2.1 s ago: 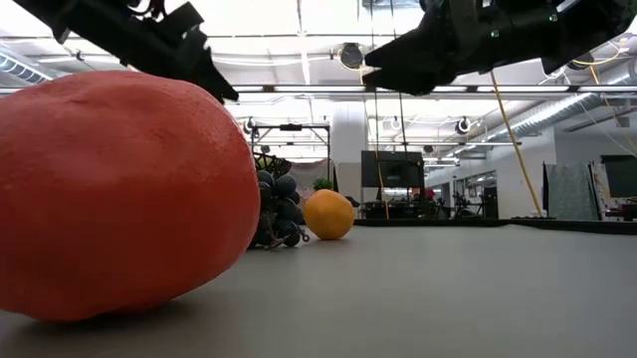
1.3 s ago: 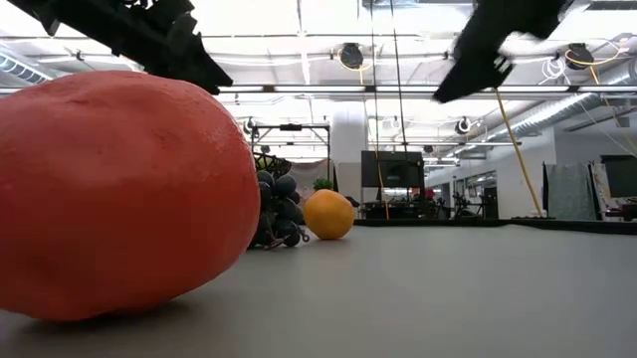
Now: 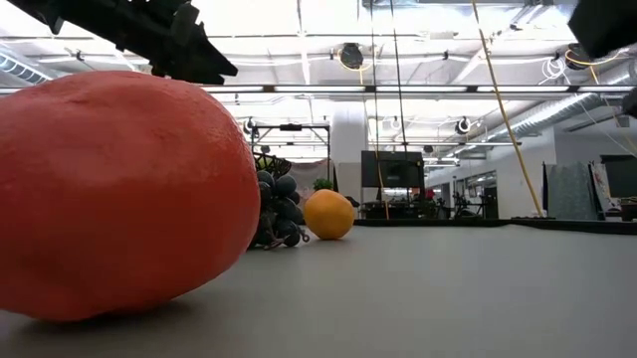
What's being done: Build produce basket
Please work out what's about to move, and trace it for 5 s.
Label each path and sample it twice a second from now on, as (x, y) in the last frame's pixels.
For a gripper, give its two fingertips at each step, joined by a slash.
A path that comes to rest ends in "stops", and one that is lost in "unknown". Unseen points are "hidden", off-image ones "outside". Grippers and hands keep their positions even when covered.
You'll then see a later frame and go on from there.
small crimson fruit: hidden hidden (497, 38) (351, 9) (337, 21) (329, 32) (329, 34) (325, 35) (311, 35) (278, 24) (258, 11)
robot's left gripper: (225, 80)/(237, 73) (225, 80)/(238, 72) (241, 47)/(246, 31) (245, 9)/outside (274, 55)/outside (306, 69)/(301, 0) (328, 65)/outside (328, 61)/(326, 5) (308, 53)/(302, 6) (273, 34)/outside (256, 15)/outside
robot's right gripper: outside outside outside/(437, 56) (327, 3)/(329, 16) (328, 30)/(332, 15) (320, 33)/(321, 26) (320, 37)/(321, 29) (320, 34)/(322, 29) (322, 10)/(321, 28) (326, 19)/(331, 30) (333, 52)/(335, 55)

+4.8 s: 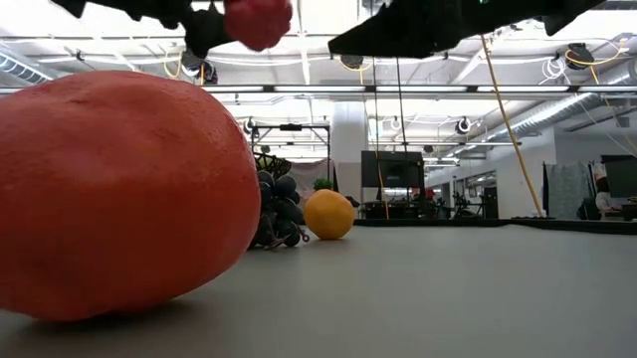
small crimson fruit: (258, 18) (259, 0) (263, 0) (265, 0) (223, 76) hidden hidden hidden hidden hidden hidden
yellow lemon: (328, 215) (328, 215) (328, 215) (328, 215) (328, 215) (328, 215) (328, 215) (327, 215) (320, 215) (318, 215) (316, 168)
robot's left gripper: (256, 31)/outside outside outside outside (208, 78)/(222, 83) (169, 135)/(185, 137) (173, 135)/(189, 133) (184, 116)/(201, 108) (187, 112)/(203, 104) (190, 109)/(205, 99) (192, 107)/(207, 97)
robot's right gripper: (332, 46)/(334, 50) (336, 57)/(338, 66) (338, 62)/(342, 79) (340, 69)/(341, 75) (333, 87)/(340, 86) (348, 122)/(356, 117) (358, 145)/(359, 148) (343, 188)/(332, 180) (314, 226)/(310, 200) (314, 223)/(312, 206) (311, 179)/(312, 169)

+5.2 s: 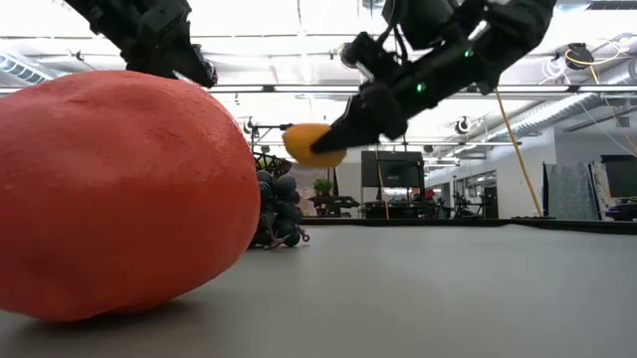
yellow lemon: (315, 145) (326, 83) (341, 46) (346, 28) (350, 25) (354, 37) (354, 58) (354, 80) (343, 58) (334, 57) (331, 50)
robot's left gripper: (197, 102)/(213, 88) (216, 85)/(231, 63) (232, 62)/(243, 39) (234, 56)/(245, 34) (234, 57)/(244, 34) (235, 51)/(242, 27) (243, 27)/(238, 10) (275, 8)/(266, 19) (309, 22)/(306, 38) (323, 36)/(314, 51) (333, 43)/(328, 61)
robot's right gripper: (315, 149)/(318, 145) (326, 79)/(329, 90) (339, 21)/(342, 57) (345, 10)/(344, 47) (356, 14)/(346, 33) (350, 25)/(349, 42) (346, 60)/(355, 87) (351, 62)/(356, 94) (343, 38)/(343, 76) (334, 35)/(330, 77) (334, 27)/(329, 71)

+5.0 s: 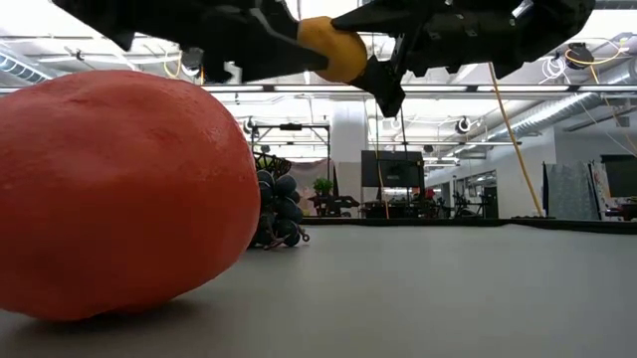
robot's left gripper: (333, 43)/(328, 61) (343, 37)/(341, 59) (336, 44)/(335, 63) (270, 64)/(280, 81) (234, 134)/(249, 143) (238, 90)/(257, 88) (224, 27)/(218, 6) outside (46, 93)/outside (124, 214)/(17, 256) (100, 215)/(71, 224)
robot's right gripper: (334, 27)/(329, 71) (334, 29)/(329, 72) (336, 13)/(330, 65) (376, 1)/(373, 48) (377, 27)/(378, 66) (376, 27)/(378, 67) (373, 17)/(374, 62) (379, 12)/(378, 67) outside outside outside

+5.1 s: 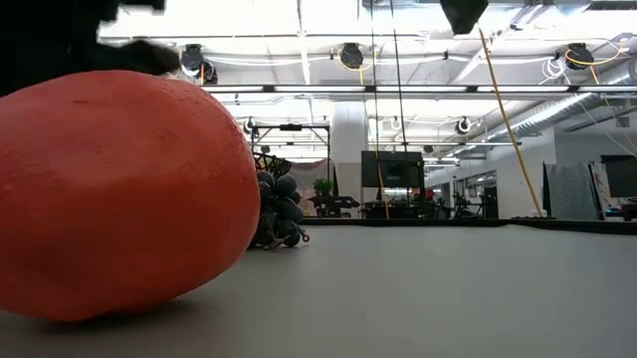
long dark vegetable: (105, 70) (144, 35) (184, 0) (179, 6) (211, 4) (218, 3) (225, 1) (229, 5) (214, 91) hidden hidden
robot's left gripper: (96, 185)/(73, 190) (227, 6)/outside outside (221, 2)/outside outside outside outside outside (228, 91)/(222, 97) (224, 110)/(219, 121) (229, 56)/(230, 62)
robot's right gripper: outside outside outside outside outside/(331, 4) outside outside outside outside/(333, 5) outside/(355, 15) outside

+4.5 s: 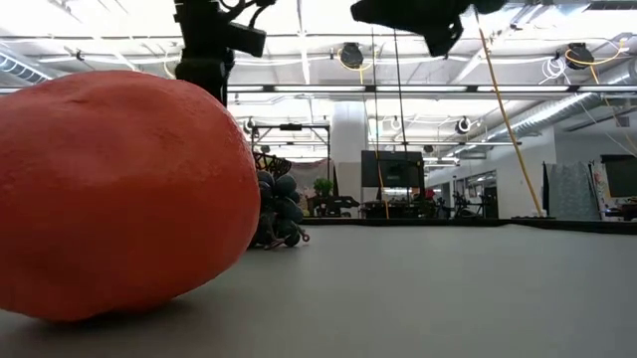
orange-red tomato: (108, 196) (108, 196) (108, 196) (108, 196) (105, 196) (155, 197) (189, 175) (326, 0) hidden hidden hidden
robot's left gripper: (224, 110)/(219, 121) (229, 56)/(230, 62) (206, 47)/(201, 51) (198, 32)/(194, 29) (203, 17)/(198, 13) (206, 13)/(201, 9) (206, 13)/(201, 9) outside outside outside outside
robot's right gripper: outside/(355, 15) outside outside/(189, 26) (122, 39)/(176, 135) (158, 85)/(191, 177) (120, 81)/(164, 184) (148, 137)/(170, 201) outside outside outside outside

